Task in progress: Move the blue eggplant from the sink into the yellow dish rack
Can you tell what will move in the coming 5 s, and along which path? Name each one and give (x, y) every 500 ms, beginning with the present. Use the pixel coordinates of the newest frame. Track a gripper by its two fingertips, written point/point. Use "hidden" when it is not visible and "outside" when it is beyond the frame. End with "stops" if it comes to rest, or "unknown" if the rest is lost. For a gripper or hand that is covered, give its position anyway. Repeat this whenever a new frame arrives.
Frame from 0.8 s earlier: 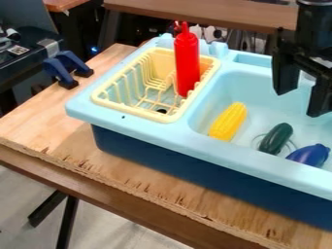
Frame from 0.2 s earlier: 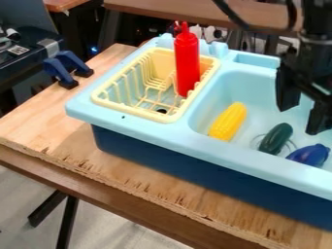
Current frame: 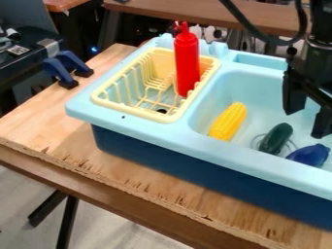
blue eggplant: (308, 157) (308, 157) (308, 157) (308, 157) (307, 158) (313, 158) (316, 126) (278, 91) (210, 75) (176, 74) (162, 80)
black robot gripper: (294, 112)/(319, 137) (300, 124)/(326, 148) (303, 135)/(329, 158) (301, 145)/(327, 165) (299, 155)/(324, 172) (316, 156)/(330, 171) (321, 120)/(330, 135) (282, 85)/(302, 101) (213, 69)/(235, 83) (176, 69)/(198, 81) (161, 76)/(183, 86)

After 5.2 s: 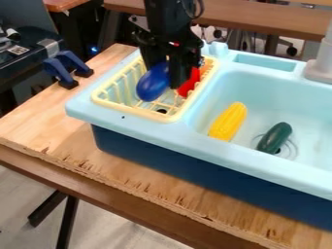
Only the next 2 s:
blue eggplant: (156, 81) (140, 82) (141, 80) (151, 81) (151, 89)
black robot gripper: (154, 77)/(176, 88) (138, 78)/(159, 88) (138, 76)/(159, 85) (147, 77)/(168, 86) (147, 87)/(168, 95)

